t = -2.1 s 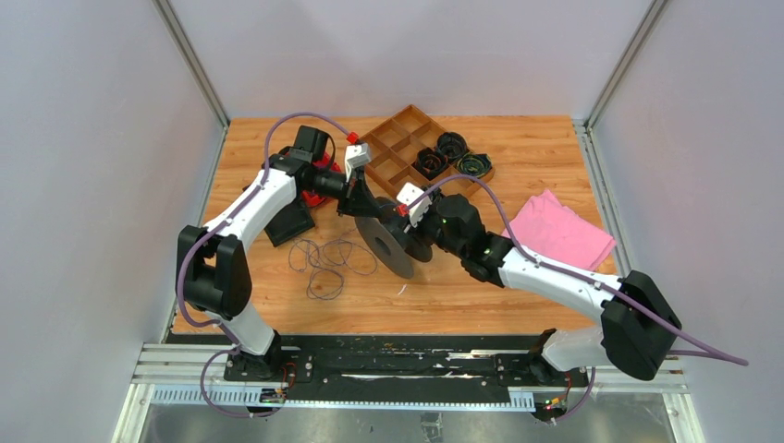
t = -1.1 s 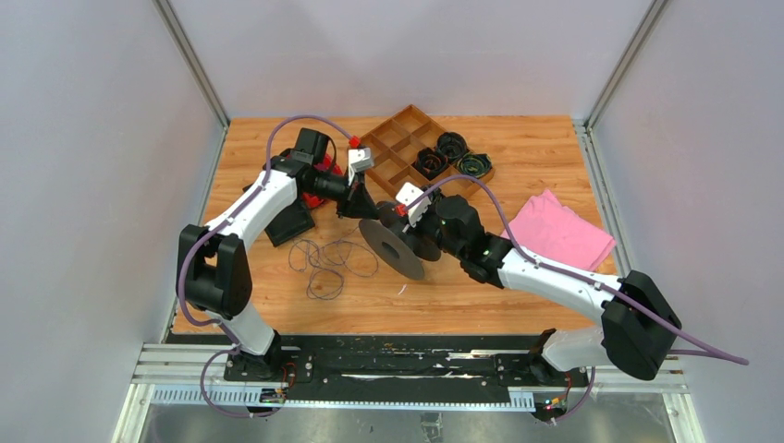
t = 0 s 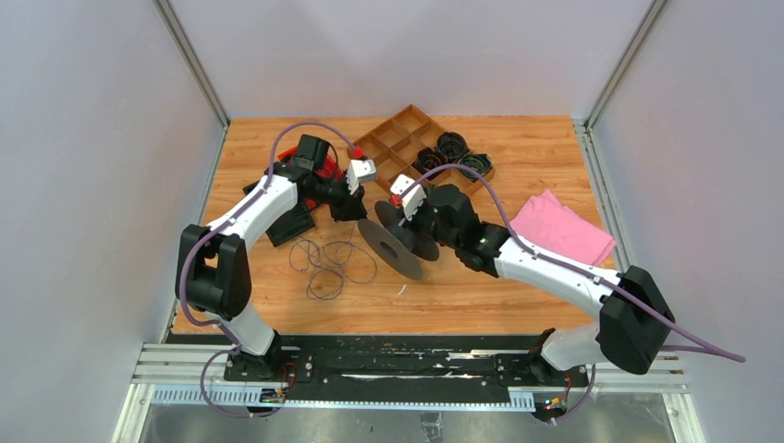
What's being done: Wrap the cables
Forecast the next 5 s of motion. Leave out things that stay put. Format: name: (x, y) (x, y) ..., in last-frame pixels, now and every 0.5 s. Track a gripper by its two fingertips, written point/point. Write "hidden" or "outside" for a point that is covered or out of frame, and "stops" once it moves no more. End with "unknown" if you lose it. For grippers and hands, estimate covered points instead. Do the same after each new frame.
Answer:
robot's left gripper: (367, 215)/(367, 218) (369, 216)/(369, 216) (377, 214)/(377, 214) (377, 214)/(377, 214) (379, 214)/(379, 214) (381, 211)/(381, 211) (379, 216)/(379, 216) (377, 211)/(377, 211) (380, 199)/(380, 199) (394, 211)/(394, 211) (397, 209)/(397, 209)
robot's right gripper: (404, 216)/(405, 214) (405, 217)/(406, 215) (407, 218)/(410, 214) (408, 224)/(414, 216) (408, 223)/(417, 211) (410, 221)/(420, 209) (412, 222)/(421, 212) (410, 221)/(422, 207) (430, 238)/(441, 222) (431, 241)/(441, 228) (429, 241)/(439, 228)

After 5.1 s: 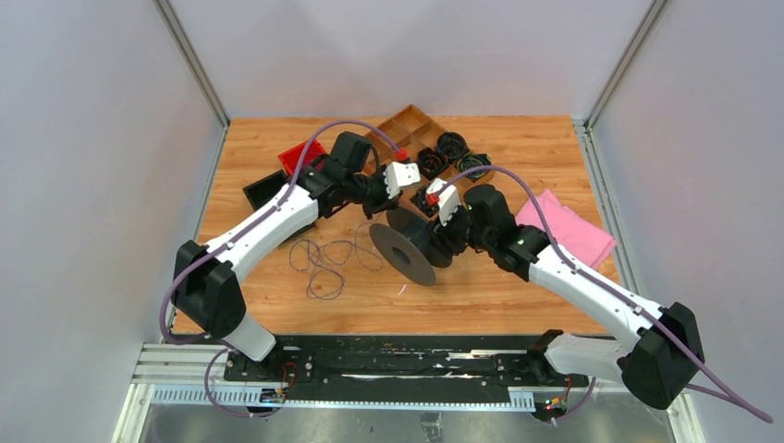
black spool: (410, 246) (412, 247) (410, 247) (411, 246) (411, 245) (411, 245) (411, 244) (416, 240) (424, 235) (430, 230) (436, 216)
robot's left gripper: (399, 206)/(399, 206) (399, 208)/(399, 208) (398, 207)/(398, 207) (398, 207)/(398, 207) (398, 207)/(398, 207) (398, 208)/(398, 208) (392, 215)/(392, 215) (386, 210)/(386, 210) (386, 208)/(386, 209) (388, 206)/(389, 208) (371, 193)/(376, 203)
robot's right gripper: (429, 240)/(439, 227) (429, 239)/(441, 223) (422, 239)/(434, 224) (416, 233)/(429, 217) (418, 230)/(428, 218) (421, 226)/(425, 222) (419, 226)/(421, 224) (425, 220)/(426, 219) (429, 223)/(430, 221) (437, 208)/(438, 207) (445, 194)/(446, 193)

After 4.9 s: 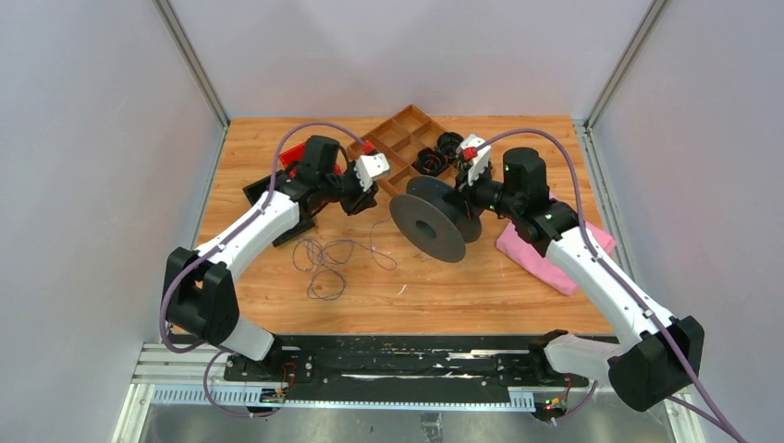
black spool: (435, 219) (446, 189) (456, 171) (459, 165) (467, 153) (473, 146) (481, 164) (481, 185) (468, 207) (456, 217) (449, 218)
thin purple cable: (337, 258) (339, 255) (344, 255) (347, 257) (351, 262) (362, 271) (380, 278) (405, 277) (406, 263) (403, 252) (402, 252)
robot's left gripper: (374, 195)/(378, 203) (372, 214)/(382, 236) (396, 219)/(404, 250) (412, 234)/(416, 245) (417, 254)/(417, 254) (437, 275)/(437, 275) (453, 281)/(453, 281) (465, 252)/(465, 252) (450, 195)/(450, 195) (444, 170)/(444, 170) (419, 165)/(419, 165)
robot's right gripper: (444, 196)/(445, 195) (458, 165)/(459, 164) (472, 146)/(474, 145) (477, 140)/(478, 140) (484, 133)/(486, 133) (495, 117)/(497, 117) (495, 142)/(497, 142) (485, 161)/(487, 161) (474, 183)/(475, 182) (460, 192)/(461, 191) (452, 199)/(453, 198)

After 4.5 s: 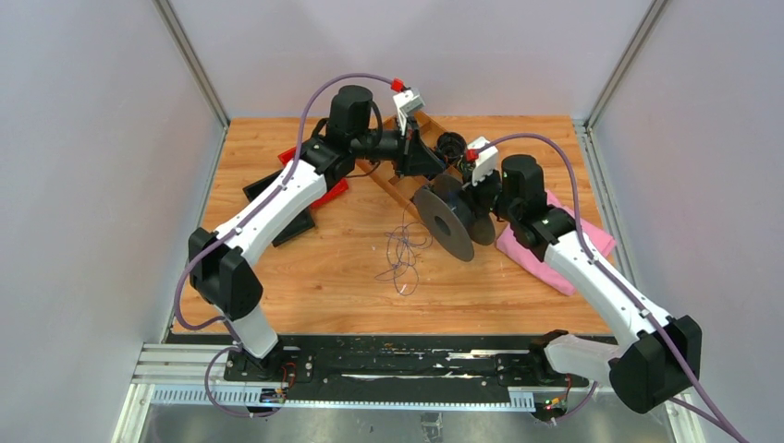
black spool: (454, 218) (448, 219) (442, 217) (437, 202) (445, 182) (460, 166) (472, 161) (474, 178) (475, 187) (473, 197) (467, 204)
thin purple cable: (403, 251) (402, 252) (399, 254) (393, 254) (390, 251) (397, 249) (418, 256) (453, 283) (440, 288) (441, 258) (428, 255)
robot's left gripper: (443, 168)/(443, 168) (417, 167)/(417, 167) (403, 188)/(403, 188) (402, 202)/(403, 202) (406, 201)/(408, 203) (420, 219)/(420, 220) (442, 241)/(442, 242) (464, 245)/(464, 245) (480, 231)/(480, 231) (476, 210)/(477, 211) (456, 194)/(456, 194)
robot's right gripper: (459, 192)/(460, 192) (452, 199)/(453, 198) (447, 190)/(448, 189) (443, 173)/(444, 172) (459, 154)/(460, 153) (477, 139)/(478, 139) (492, 136)/(494, 136) (491, 157)/(492, 157) (486, 163)/(488, 163) (484, 170)/(485, 169) (476, 180)/(478, 180)

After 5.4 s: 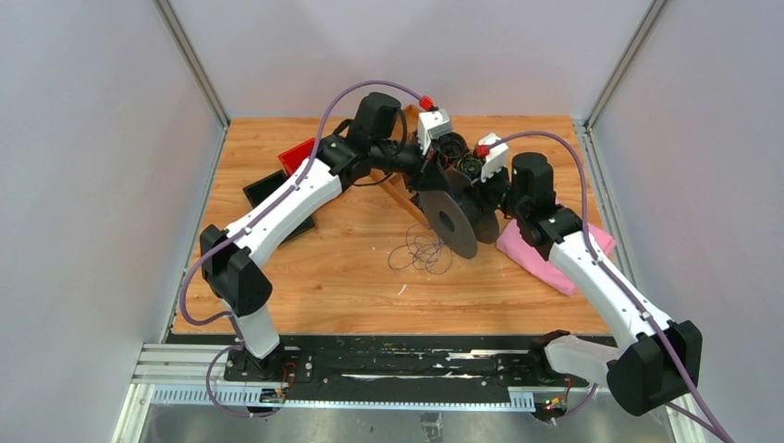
black spool: (457, 214) (451, 221) (451, 224) (453, 218) (457, 195) (458, 183) (459, 180) (463, 173) (472, 164) (486, 148) (483, 152)
thin purple cable: (420, 252) (410, 248) (411, 250) (415, 255) (418, 241) (420, 237) (423, 244) (431, 252) (438, 256) (436, 247) (436, 244)
robot's left gripper: (450, 186)/(450, 186) (433, 183)/(433, 183) (419, 196)/(420, 197) (399, 190)/(405, 199) (386, 190)/(402, 211) (413, 188)/(427, 210) (432, 203)/(440, 217) (449, 228)/(449, 228) (448, 242)/(448, 243) (429, 263)/(429, 265) (415, 231)/(416, 243)
robot's right gripper: (465, 189)/(466, 188) (456, 197)/(457, 195) (455, 199)/(456, 198) (460, 191)/(461, 190) (470, 160)/(471, 160) (472, 153)/(474, 153) (473, 153)/(474, 152) (479, 143)/(480, 143) (488, 141)/(489, 140) (505, 119)/(506, 119) (503, 122)/(504, 121)

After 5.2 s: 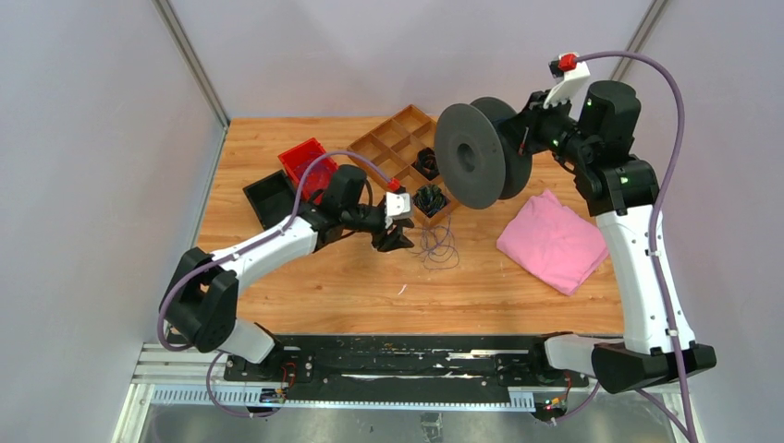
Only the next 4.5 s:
black spool: (483, 153) (483, 159) (503, 153) (522, 146) (522, 151) (507, 163) (495, 162) (494, 156) stops
thin purple cable: (436, 244) (424, 244) (396, 238) (368, 232) (365, 236) (403, 255) (423, 255) stops
robot's left gripper: (413, 227)/(414, 245) (425, 213)/(429, 234) (430, 225)/(430, 225) (359, 226)/(359, 226) (322, 239)/(325, 245) (331, 230)/(338, 254) (394, 199)/(406, 224) (454, 226)/(464, 248) (466, 247)/(466, 248) (467, 255)/(467, 255)
robot's right gripper: (500, 124)/(501, 123) (493, 132)/(494, 131) (500, 133)/(502, 132) (543, 119)/(545, 119) (548, 120)/(549, 120) (524, 135)/(525, 135) (510, 133)/(511, 133) (512, 125)/(514, 125) (520, 124)/(522, 124) (500, 127)/(502, 127)

